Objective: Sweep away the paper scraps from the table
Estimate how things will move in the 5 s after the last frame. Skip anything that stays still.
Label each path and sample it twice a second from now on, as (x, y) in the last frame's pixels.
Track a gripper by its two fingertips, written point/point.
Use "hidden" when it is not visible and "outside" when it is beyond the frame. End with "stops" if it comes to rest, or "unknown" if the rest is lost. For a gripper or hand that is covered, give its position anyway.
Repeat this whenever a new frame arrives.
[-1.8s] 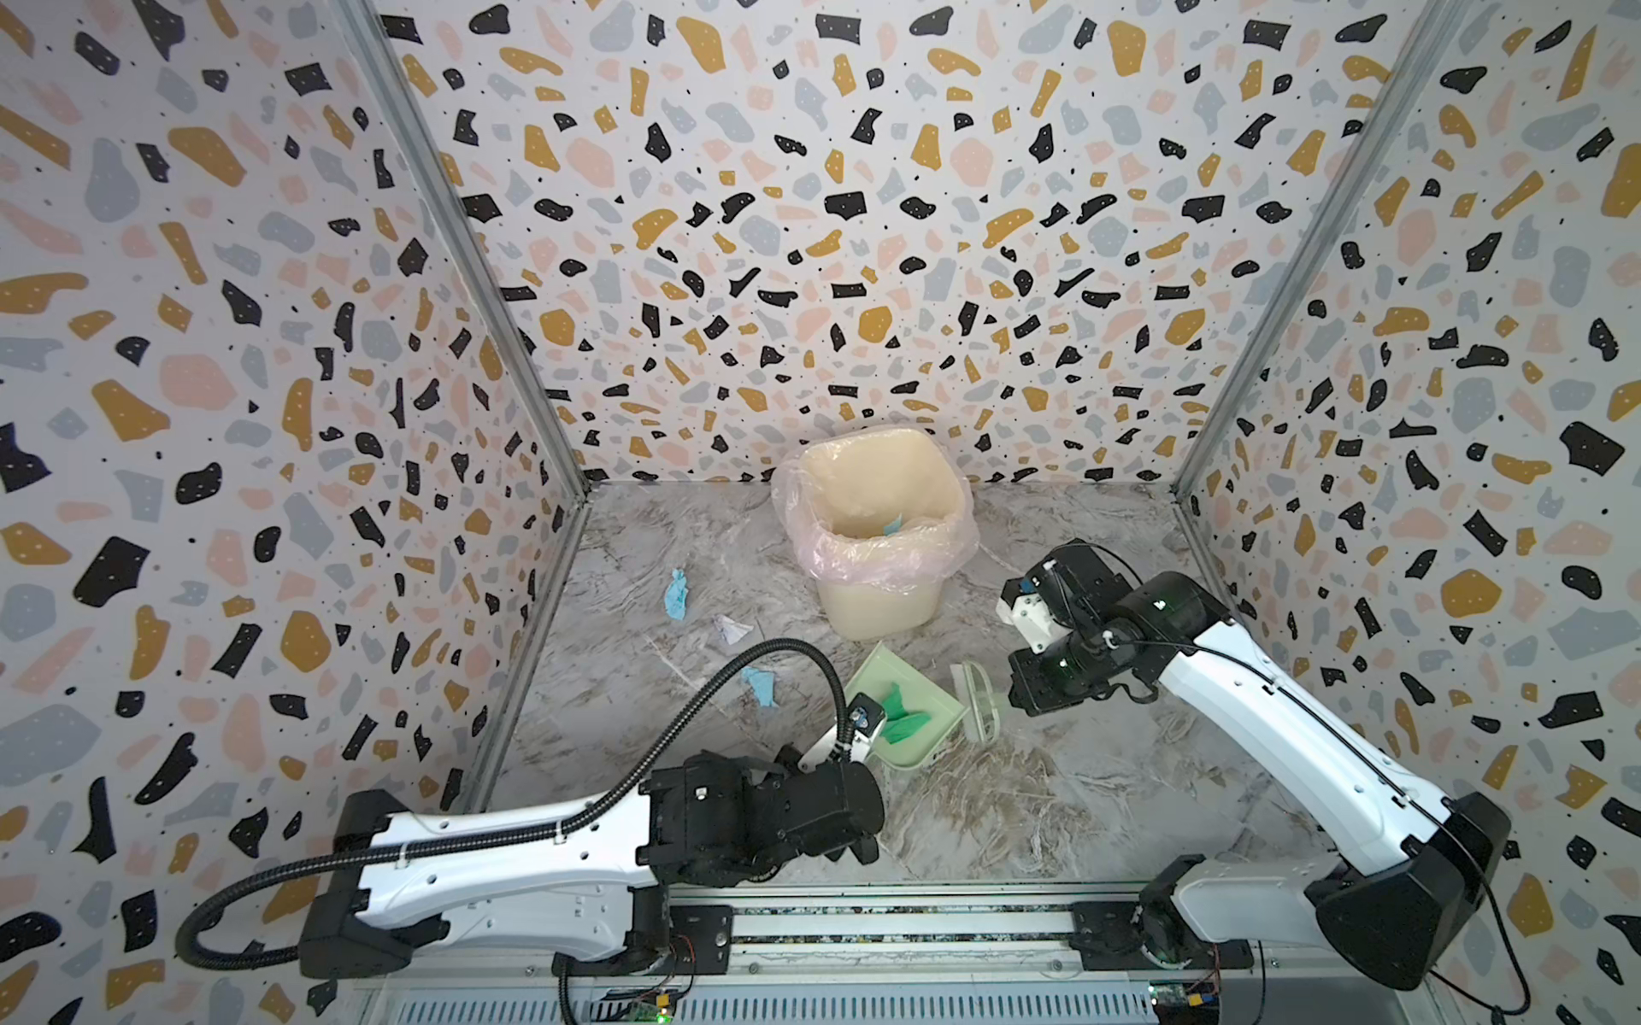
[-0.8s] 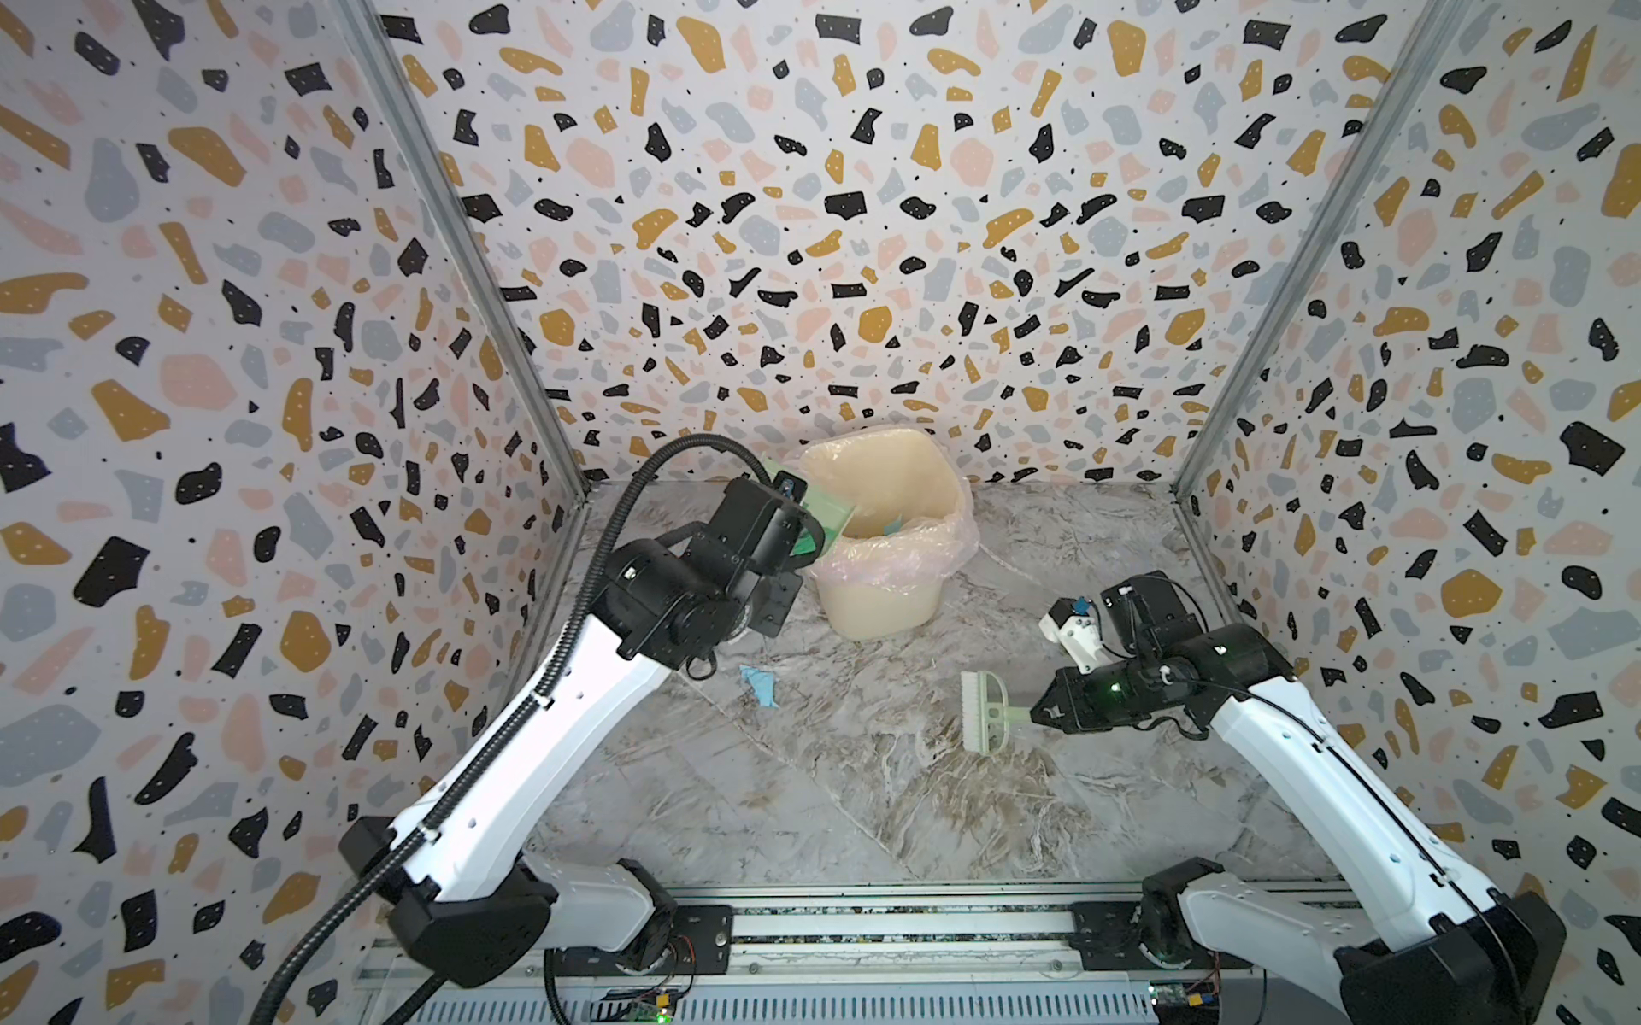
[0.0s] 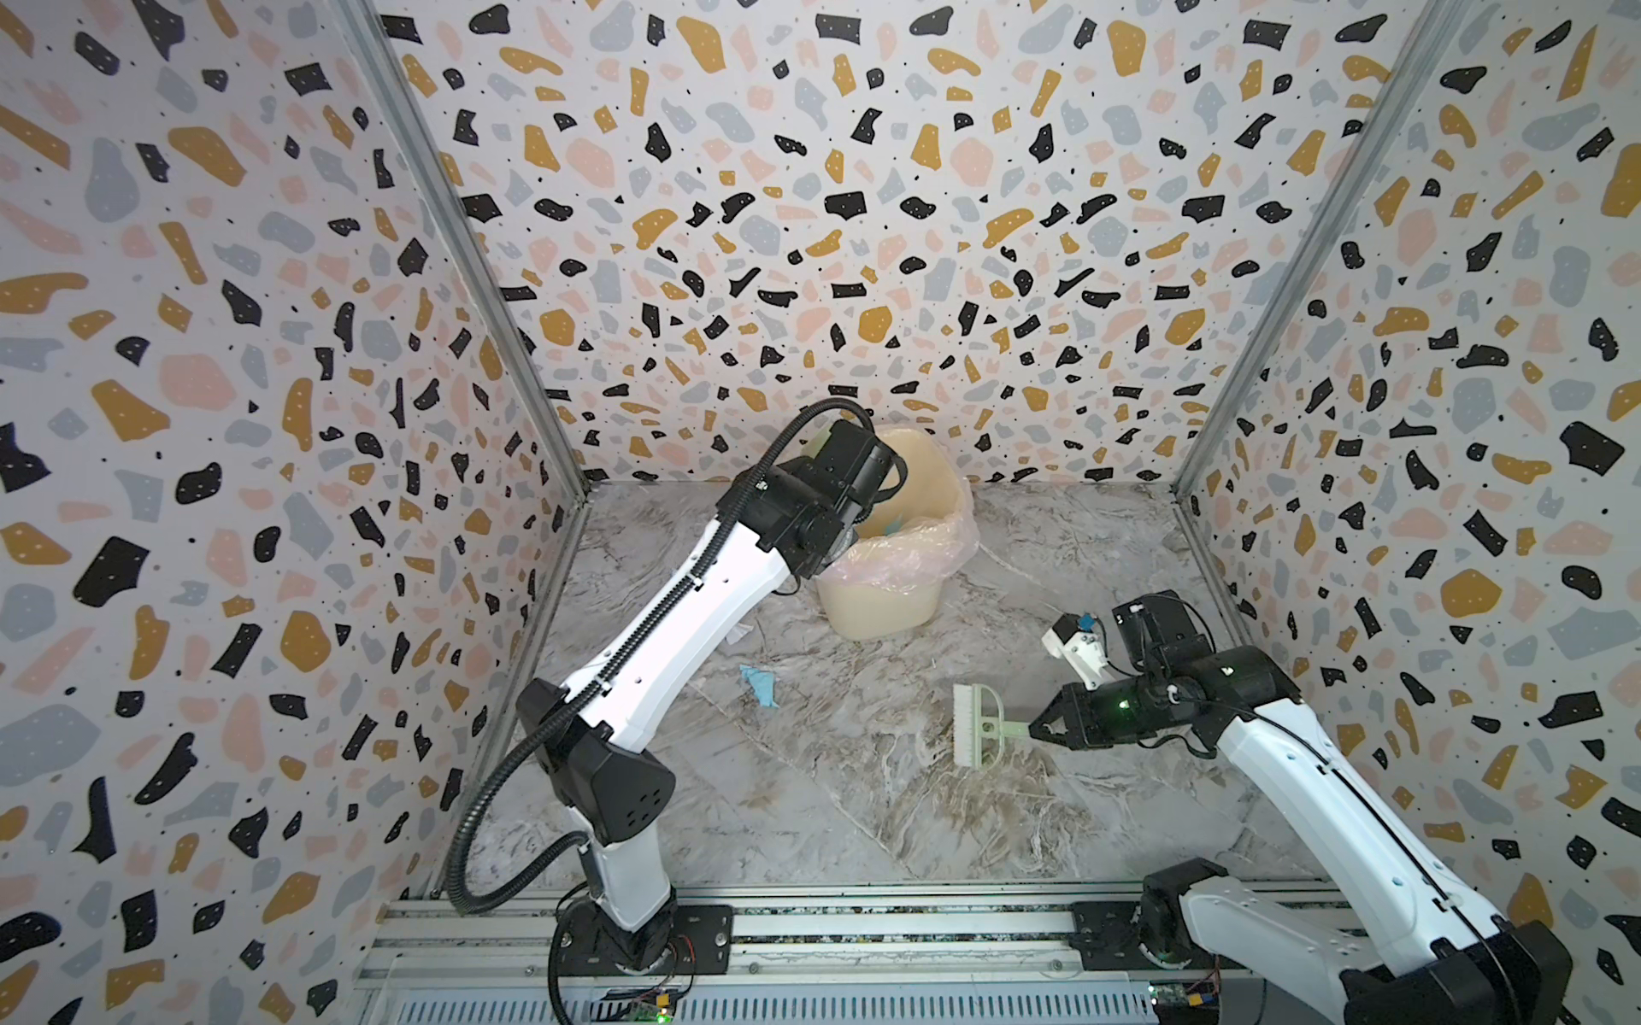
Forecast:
green dustpan: (828, 479) (841, 469) (845, 463) (848, 437) (820, 475) (797, 523) (788, 549) (792, 553) (808, 566) (844, 615) (888, 686)
green hand brush: (990, 725) (987, 736) (985, 737) (969, 735) (879, 735) (798, 720) (761, 703) (815, 714) (871, 709) (898, 708) (948, 702)
blue paper scrap: (759, 684) (759, 684) (759, 684) (759, 684) (759, 684) hidden hidden (823, 699) (888, 718) (919, 735) (938, 747)
robot's left gripper: (797, 511)/(806, 522) (823, 498)/(826, 511) (823, 491)/(825, 503) (825, 470)/(829, 482) (774, 529)/(786, 538) (743, 605)/(757, 612) (745, 615)/(759, 622) (748, 620)/(762, 626) (760, 627)/(774, 634) (793, 672)/(805, 680) (839, 737)/(850, 746)
robot's right gripper: (1030, 727)/(1033, 727) (1028, 733)/(1031, 733) (1027, 734)/(1030, 735) (1019, 732)/(1022, 733) (925, 735)/(927, 735) (822, 721)/(824, 721) (787, 697)/(789, 698) (845, 715)/(847, 718) (922, 717)/(924, 719) (927, 705)/(930, 707) (982, 721)/(984, 722)

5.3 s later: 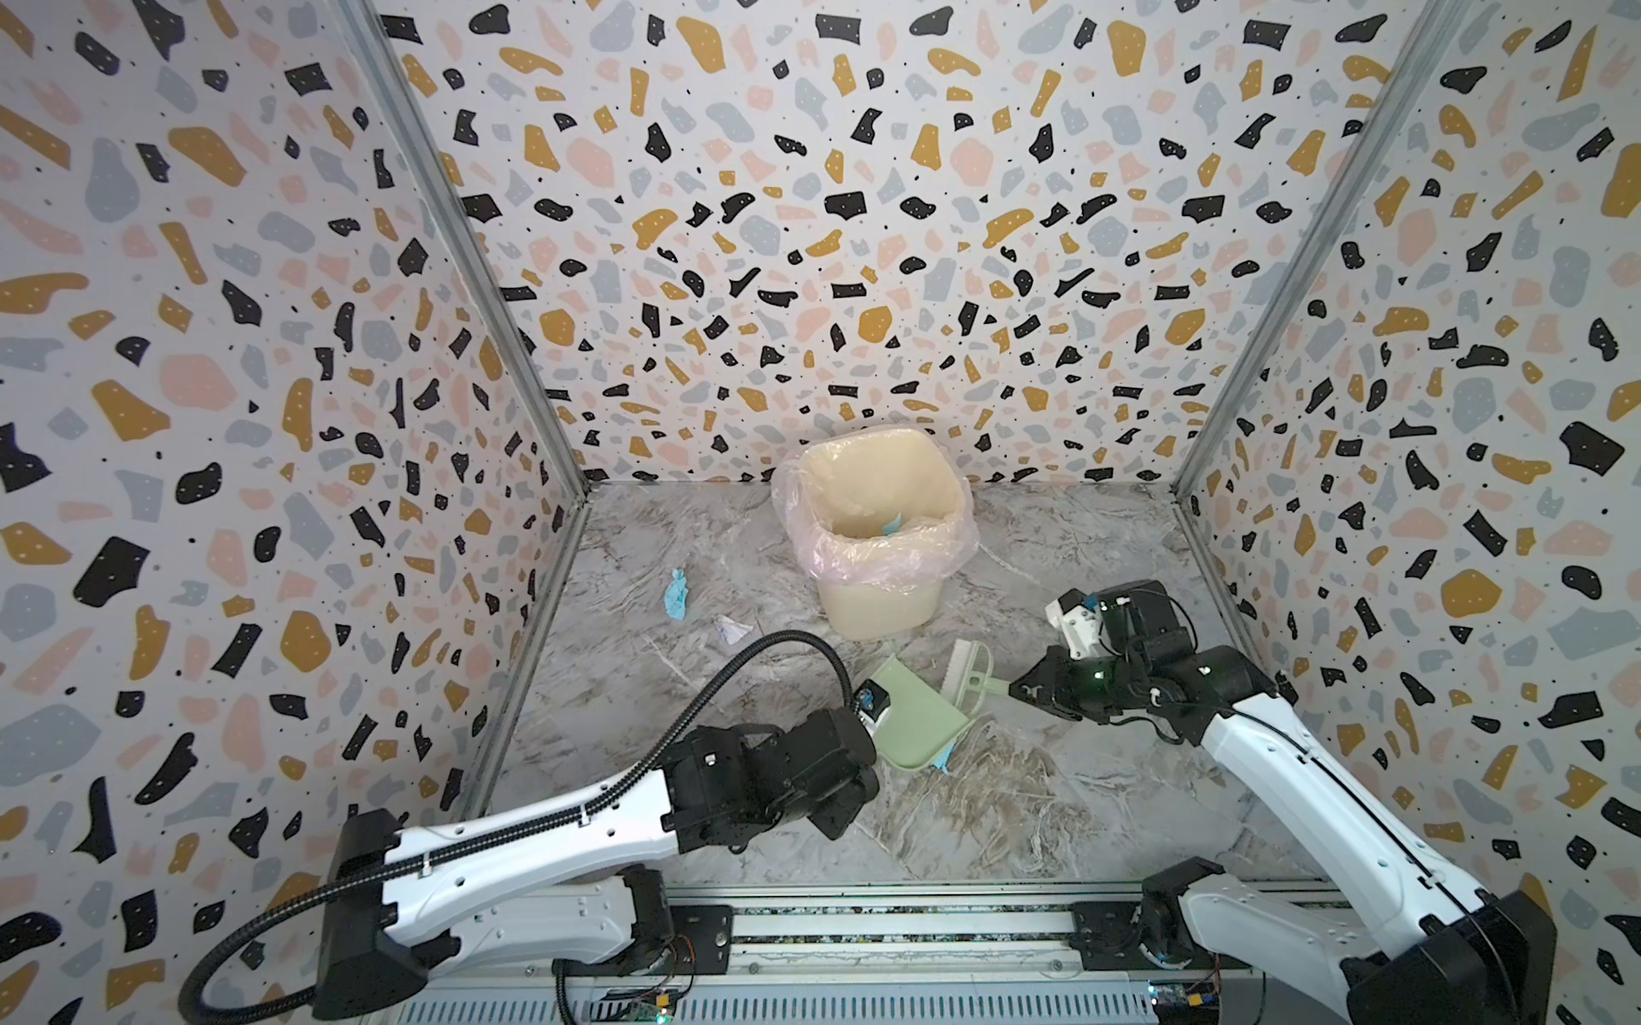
green dustpan: (908, 715) (908, 789) (893, 799) (891, 789) (892, 782) (892, 782) (899, 782) (895, 682) (859, 580) (828, 492) (821, 463)
green hand brush: (977, 679) (990, 676) (974, 691) (964, 699) (949, 714) (925, 739) (947, 681) (995, 685) (992, 694) stops
blue paper scrap: (941, 748) (941, 743) (941, 743) (941, 743) (935, 758) (921, 797) (916, 799) (906, 709) (866, 597) (833, 507) hidden
robot's left gripper: (850, 767)/(860, 777) (847, 837)/(857, 847) (842, 841)/(852, 851) (839, 821)/(849, 831) (843, 822)/(852, 832) (843, 824)/(852, 834) (846, 818)/(856, 828) (840, 739)/(853, 748) (770, 611)/(784, 617) (790, 533)/(803, 540) (796, 509)/(805, 519)
robot's right gripper: (1010, 687)/(1013, 688) (1011, 675)/(1015, 674) (990, 684)/(993, 682) (970, 689)/(974, 687) (957, 706)/(961, 704) (923, 736)/(927, 733) (966, 680)/(969, 679) (1028, 688)/(1032, 688) (1027, 692)/(1030, 692) (1032, 708)/(1035, 709) (1038, 714)/(1040, 715)

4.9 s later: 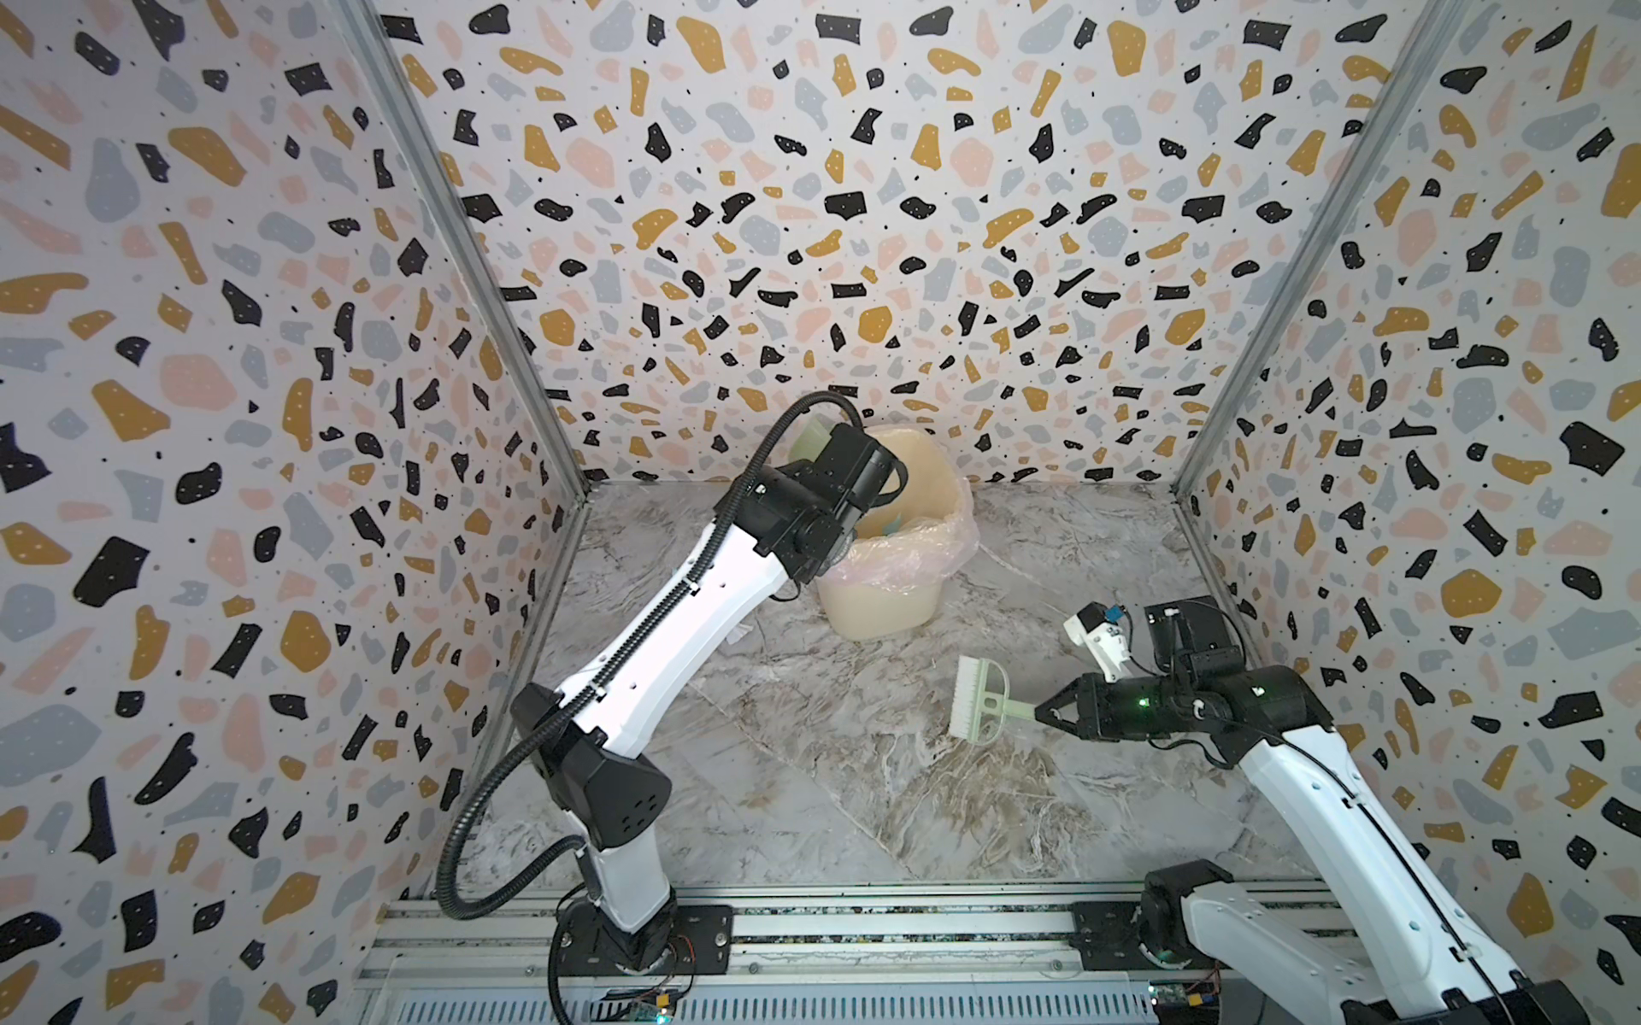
green dustpan: (818, 461) (836, 471) (836, 474) (830, 460) (817, 456) (781, 486) (760, 523) (750, 548) (756, 549) (764, 552) (772, 555)
green hand brush: (992, 702) (997, 707) (993, 712) (992, 712) (964, 717) (879, 732) (790, 694) (731, 655) (749, 658) (789, 672) (815, 676)
white paper scrap: hidden hidden hidden hidden hidden hidden hidden hidden hidden (787, 685) (819, 698)
robot's left gripper: (793, 514)/(803, 523) (813, 504)/(817, 516) (812, 502)/(813, 514) (803, 493)/(804, 505) (790, 479)/(794, 492) (738, 536)/(751, 544) (717, 614)/(732, 619) (716, 621)/(731, 625) (721, 621)/(736, 626) (729, 622)/(743, 627) (737, 625)/(751, 630)
robot's right gripper: (1036, 711)/(1039, 711) (1041, 714)/(1044, 714) (1040, 718)/(1043, 719) (1040, 720)/(1042, 720) (1040, 719)/(1043, 720) (941, 741)/(944, 741) (807, 698)/(809, 699) (751, 650)/(752, 652) (770, 655)/(772, 657) (848, 716)/(849, 718) (810, 674)/(811, 676)

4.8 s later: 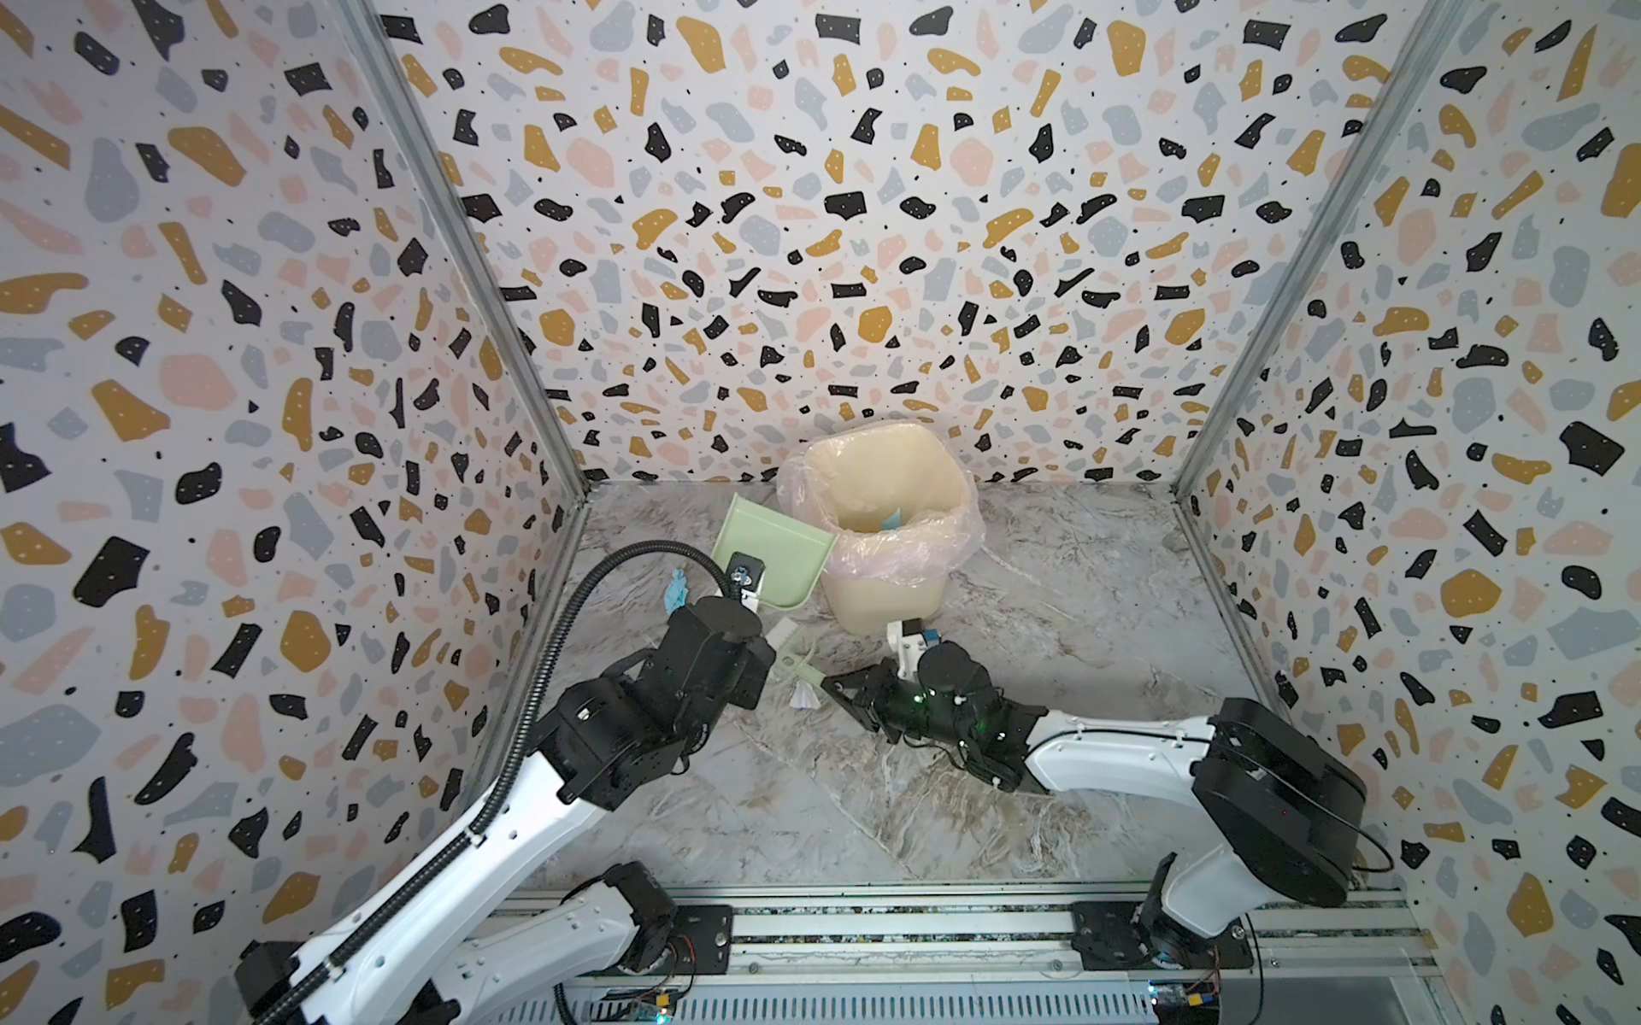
green dustpan: (769, 553) (777, 559) (805, 587) (870, 664) (881, 711) (892, 759) (894, 773) (892, 769) (896, 756) (877, 667) (851, 558)
green hand brush: (797, 664) (849, 701) (906, 709) (958, 661) (962, 671) (967, 681) (955, 698) (918, 733) (935, 710) (960, 694) (983, 683)
white paper scrap: (803, 692) (853, 711) (903, 727) (938, 730) (938, 730) (938, 730) (937, 730) hidden hidden hidden hidden
robot's left gripper: (734, 624)/(748, 629) (740, 627)/(754, 631) (756, 644)/(769, 648) (835, 744)/(846, 753) (840, 816)/(850, 825) (841, 824)/(850, 834) (840, 810)/(850, 819) (839, 808)/(849, 817) (839, 801)/(849, 810) (830, 746)/(841, 754) (808, 640)/(822, 647)
robot's right gripper: (826, 678)/(827, 680) (837, 702)/(838, 704) (959, 733)/(961, 735) (999, 660)/(1002, 661) (994, 668)/(998, 667) (987, 672)/(991, 670) (966, 693)/(970, 690) (920, 726)/(923, 723) (946, 708)/(950, 706) (1018, 669)/(1021, 669) (1026, 685)/(1030, 685)

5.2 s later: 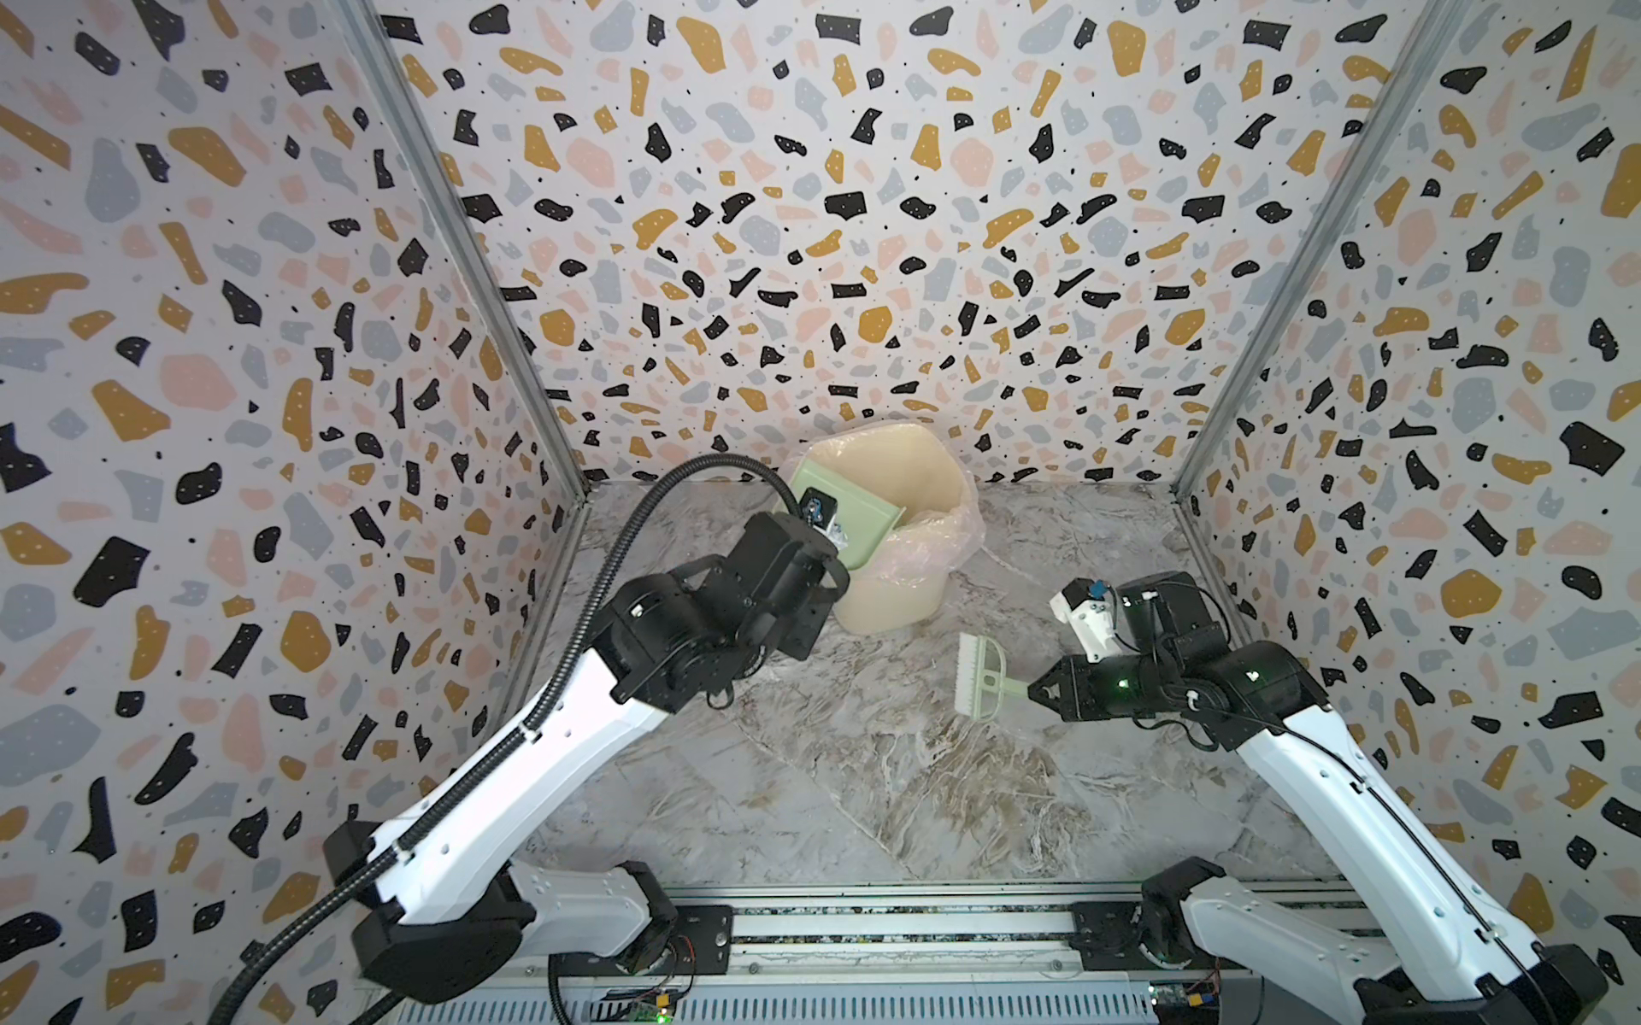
green dustpan: (841, 515) (821, 481) (832, 473) (854, 465) (815, 484) (777, 504) (723, 515) (713, 528) (720, 533) stops
green hand brush: (992, 679) (995, 690) (997, 703) (988, 713) (932, 726) (875, 739) (766, 704) (705, 659) (687, 629) (692, 619) (757, 645)
blue paper scrap: hidden hidden (674, 594) (674, 594) (674, 594) (674, 594) hidden hidden hidden hidden (732, 626)
robot's left gripper: (789, 581)/(803, 588) (796, 516)/(808, 525) (802, 499)/(809, 510) (830, 487)/(831, 499) (826, 476)/(830, 487) (758, 553)/(772, 559) (690, 592)/(706, 595) (691, 609)/(707, 611) stops
robot's right gripper: (1029, 689)/(1033, 689) (1038, 703)/(1041, 703) (1040, 713)/(1043, 713) (1039, 720)/(1041, 720) (1029, 726)/(1031, 726) (948, 747)/(950, 747) (804, 716)/(807, 716) (718, 654)/(719, 655) (709, 618)/(710, 619) (712, 613)/(713, 615) (786, 670)/(788, 672)

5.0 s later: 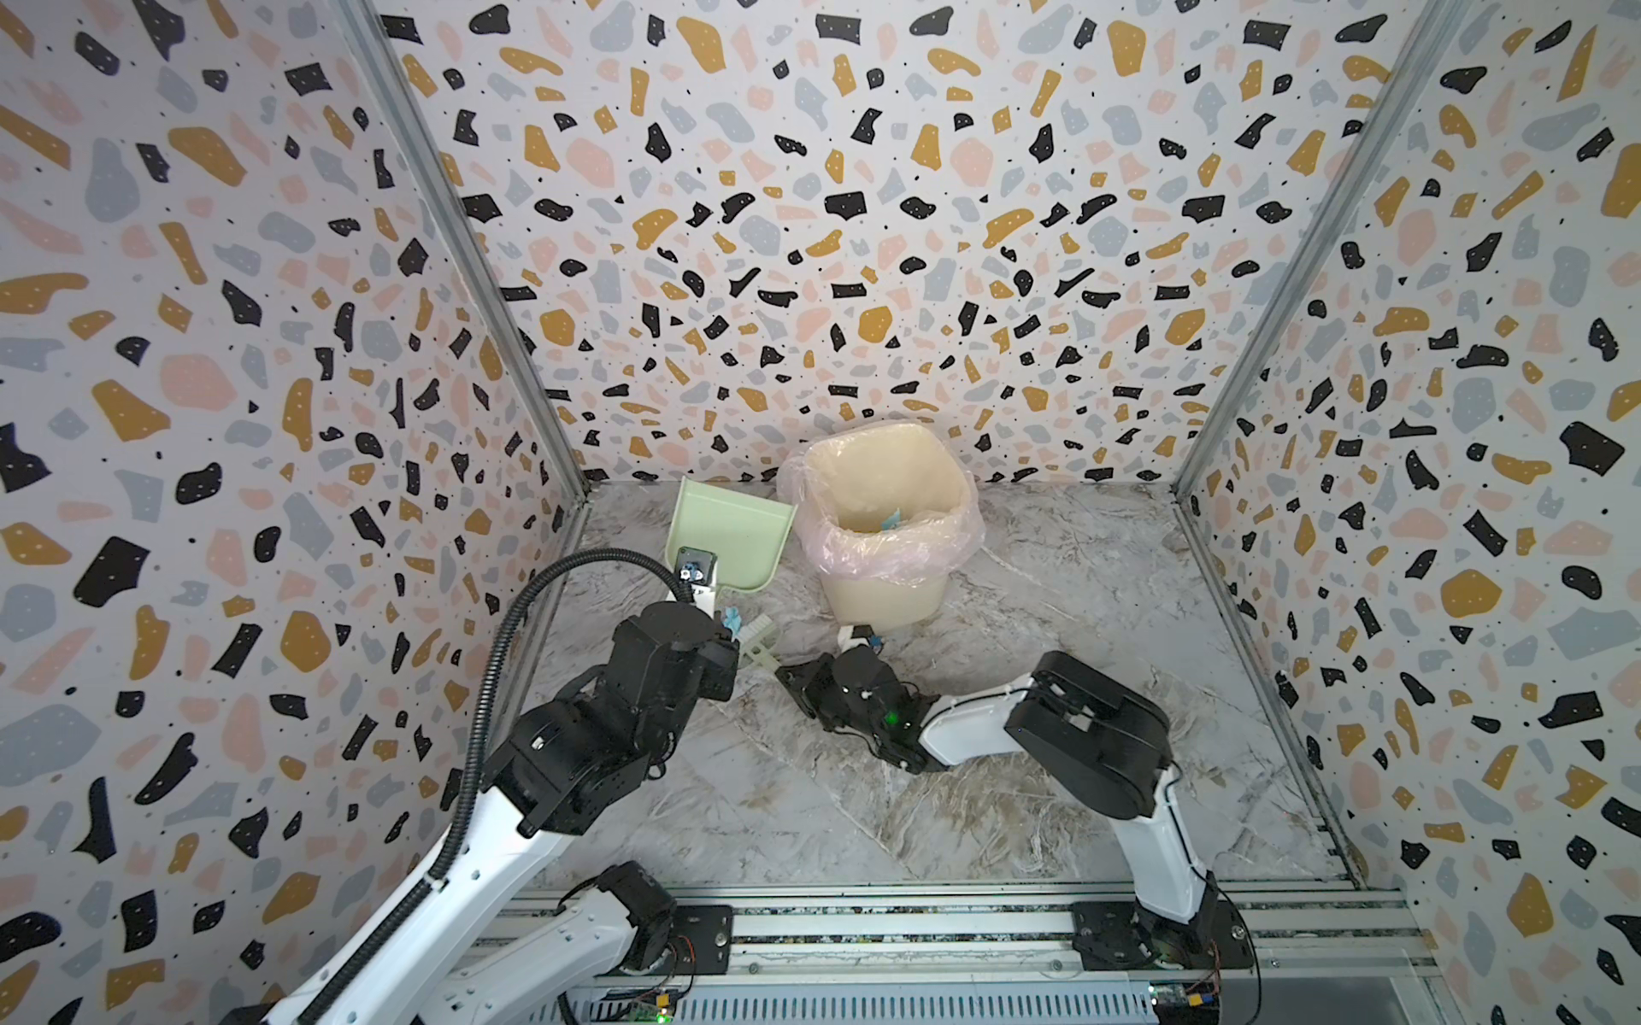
green dustpan: (728, 536) (733, 536) (739, 538) (749, 542) (805, 593) (858, 690) (882, 771) (876, 788) stops
green hand brush: (759, 646) (726, 633) (764, 663) (861, 708) (938, 670) (976, 660) (980, 679) (964, 679) (958, 686) (951, 704) (931, 730)
blue paper scrap: (731, 623) (749, 669) (763, 679) (861, 708) (916, 725) (926, 726) (926, 728) (926, 728) (926, 728) (924, 730) (913, 743)
robot's left gripper: (701, 613)/(716, 616) (707, 611)/(722, 614) (712, 611)/(727, 614) (724, 617)/(739, 620) (764, 648)/(778, 652) (827, 756)/(838, 764) (827, 818)/(838, 827) stops
robot's right gripper: (779, 664)/(780, 666) (753, 636)/(754, 639) (780, 673)/(782, 675) (885, 724)/(887, 727) (976, 704)/(979, 706) (1015, 649)/(1019, 650) (999, 677)/(1002, 676) (975, 666)/(979, 664) (974, 679)/(977, 676) (963, 690)/(966, 688) (931, 722)/(934, 719)

